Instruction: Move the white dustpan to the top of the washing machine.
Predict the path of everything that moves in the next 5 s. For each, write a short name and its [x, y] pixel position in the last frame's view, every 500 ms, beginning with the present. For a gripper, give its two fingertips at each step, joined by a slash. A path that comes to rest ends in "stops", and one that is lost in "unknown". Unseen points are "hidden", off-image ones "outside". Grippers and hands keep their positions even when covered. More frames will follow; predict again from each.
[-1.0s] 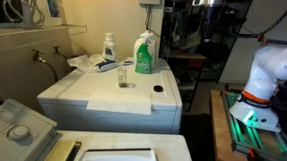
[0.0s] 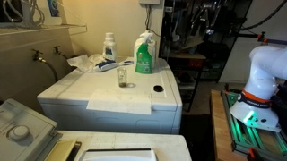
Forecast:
white dustpan: [118, 157] [118, 157] [118, 157] [118, 157] [118, 157] [118, 157] [118, 157] [112, 159] [88, 155] [69, 122] [68, 87]
gripper: [191, 36]/[202, 42] [178, 59]/[200, 71] [172, 55]/[196, 68] [160, 127]/[193, 151] [155, 135]/[187, 159] outside outside outside outside [115, 134]/[117, 138] [90, 86]/[90, 88]

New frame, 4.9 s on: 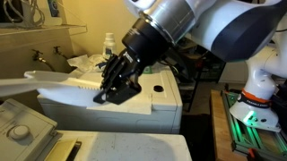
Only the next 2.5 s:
white dustpan: [67, 89] [70, 81] [73, 79] [76, 78] [80, 80] [83, 83]
gripper: [95, 99]/[96, 102] [79, 87]/[79, 89] [79, 85]/[79, 87] [78, 83]/[78, 85] [79, 84]/[76, 87] [65, 64]/[52, 76]

